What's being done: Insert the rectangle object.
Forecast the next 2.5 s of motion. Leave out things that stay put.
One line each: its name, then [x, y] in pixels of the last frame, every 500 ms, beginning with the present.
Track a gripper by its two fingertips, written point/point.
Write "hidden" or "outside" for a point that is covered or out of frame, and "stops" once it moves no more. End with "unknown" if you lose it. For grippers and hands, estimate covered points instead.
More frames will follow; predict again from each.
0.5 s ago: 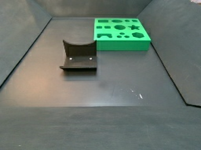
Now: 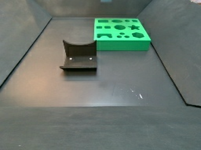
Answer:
blue rectangular block: [106, 0] [107, 1] [106, 9] [105, 11] [105, 14] [106, 20]
robot gripper: outside [101, 2]/[114, 2] [100, 9]/[112, 9] [99, 10]/[112, 10] [99, 13]/[112, 13] [101, 19]/[112, 19]

